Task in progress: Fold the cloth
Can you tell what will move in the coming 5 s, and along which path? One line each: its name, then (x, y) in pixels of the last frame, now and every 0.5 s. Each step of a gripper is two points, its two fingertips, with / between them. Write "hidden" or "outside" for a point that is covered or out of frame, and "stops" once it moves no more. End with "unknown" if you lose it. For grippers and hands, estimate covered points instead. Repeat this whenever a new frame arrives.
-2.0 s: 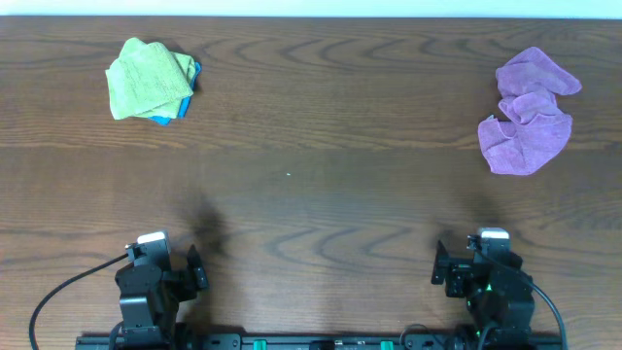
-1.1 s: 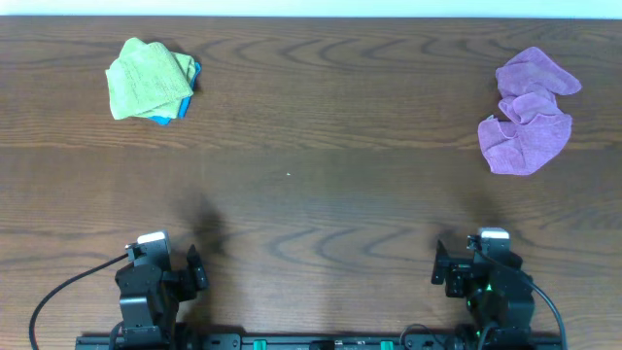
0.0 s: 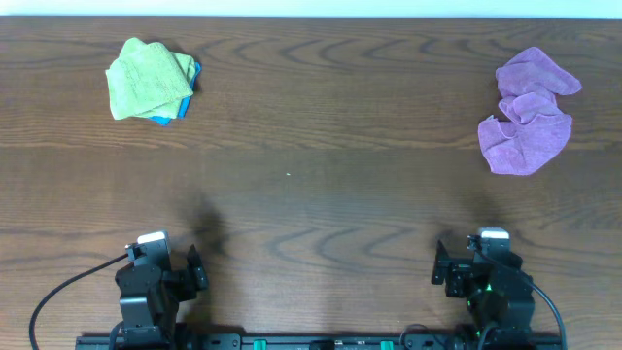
purple cloth: (526, 136) (526, 136) (526, 136) (526, 136) (526, 136) (526, 136) (525, 135) (520, 130) (465, 121) (362, 138) (320, 193)
robot's right gripper: (440, 243)/(491, 245) (454, 234)/(507, 241) (502, 189)/(560, 210) (538, 144)/(592, 172) (517, 143)/(561, 168) (510, 148)/(552, 167) (509, 154)/(538, 165) (524, 153)/(524, 153) (478, 110)/(478, 110) (360, 132)/(360, 132) (317, 172)/(337, 156)

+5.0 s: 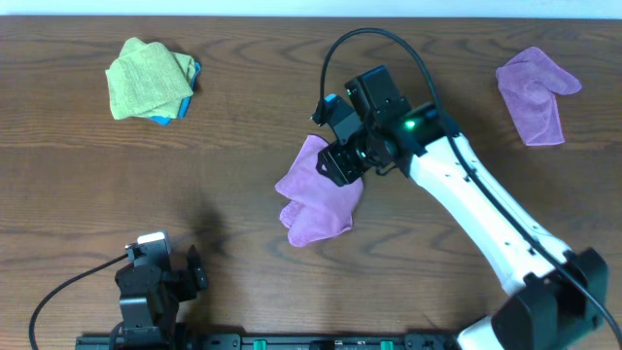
purple cloth: (320, 193) (325, 199) (325, 199) (325, 199) (325, 199) (325, 200) (322, 199) (315, 182) (321, 155) (326, 136) (328, 124)
robot's right gripper: (317, 172)/(337, 156) (332, 184)/(364, 171) (309, 205)/(335, 184) (299, 213)/(322, 189) (302, 211)/(320, 190) (303, 210)/(320, 190) (313, 200)/(313, 200) (319, 132)/(319, 132) (325, 75)/(347, 64) (332, 121)/(378, 112) (366, 134)/(398, 148)

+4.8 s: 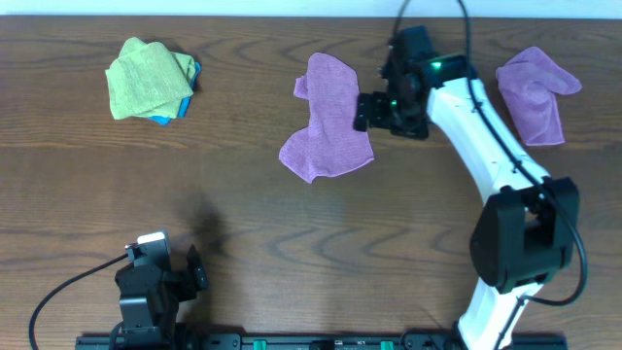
robot's left gripper: (140, 257)/(187, 241) (140, 257)/(187, 241) (140, 256)/(186, 240) (141, 254)/(185, 235) (151, 251)/(190, 229) (146, 227)/(186, 199) (189, 148)/(224, 123) (244, 148)/(263, 114) (277, 150)/(296, 117) (279, 158)/(300, 128) (292, 151)/(296, 147)
robot's right gripper: (356, 126)/(396, 133) (364, 146)/(390, 162) (364, 143)/(385, 159) (363, 144)/(383, 159) (360, 150)/(377, 163) (358, 160)/(364, 164) (361, 163)/(361, 163) stops

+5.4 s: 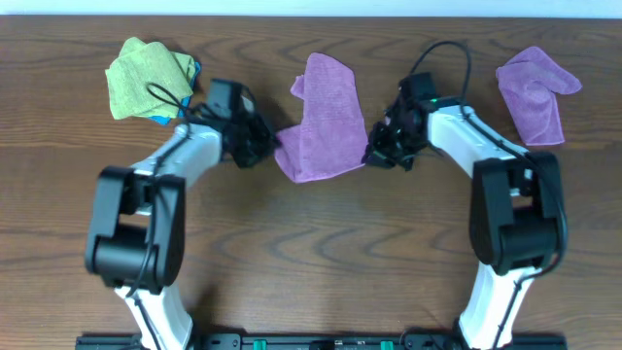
purple cloth: (326, 124) (324, 121) (324, 129) (324, 142) (326, 153) (328, 160) (328, 160) (328, 160) (328, 156) (329, 149) (324, 142)
robot's left gripper: (278, 143)/(279, 142) (258, 108)/(259, 108) (257, 142)/(257, 142) (255, 197)/(256, 196) (244, 166)/(245, 166) (255, 200)/(279, 182) (285, 207)/(311, 187) (290, 217)/(314, 199) (309, 207)/(310, 207) (294, 175)/(295, 175) (277, 165)/(278, 164)
robot's right gripper: (365, 160)/(365, 160) (390, 135)/(390, 135) (398, 161)/(398, 161) (400, 212)/(400, 212) (400, 169)/(400, 169) (401, 173)/(401, 173) (401, 175)/(401, 175) (401, 176)/(401, 176) (401, 177)/(401, 177) (399, 166)/(399, 166) (384, 129)/(384, 129)

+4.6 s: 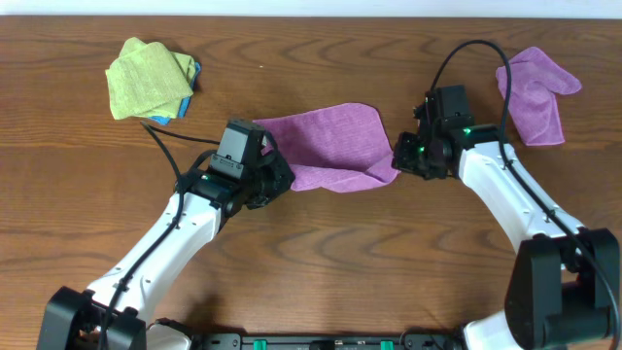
purple cloth: (329, 148) (323, 140) (316, 137) (311, 134) stops
robot's left gripper: (290, 174)/(291, 173) (275, 160)/(276, 160) (247, 136)/(247, 135) (248, 128)/(248, 127) (249, 117)/(250, 116) (233, 119)/(250, 94) (262, 103)/(263, 102) (270, 120)/(270, 119) (268, 129)/(268, 128) stops
robot's right gripper: (398, 159)/(398, 159) (377, 123)/(377, 123) (373, 112)/(373, 112) (368, 107)/(368, 107) (369, 106)/(371, 106) (363, 114)/(382, 115) (374, 111)/(401, 121) (371, 114)/(395, 126) (363, 110)/(384, 123) (345, 111)/(363, 122) (345, 111)/(364, 124)

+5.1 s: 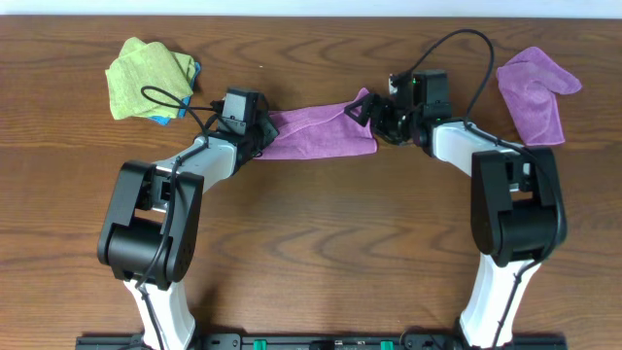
purple cloth: (310, 130) (309, 129) (305, 127) (293, 128) (277, 130) (273, 130) (268, 130) stops
robot's left gripper: (265, 130)/(266, 130) (265, 131)/(265, 130) (265, 131)/(265, 130) (265, 131)/(265, 130) (264, 131)/(264, 130) (242, 119)/(242, 119) (214, 105)/(215, 105) (206, 102)/(206, 101) (188, 104)/(189, 103) stops
robot's right gripper: (346, 110)/(366, 124) (341, 113)/(357, 122) (346, 108)/(346, 108) (312, 100)/(312, 100) (273, 118)/(273, 118) (270, 114)/(270, 114) (255, 108)/(255, 108) (229, 127)/(249, 122) (226, 104)/(249, 97) (262, 100)/(262, 100) (258, 125)/(258, 125)

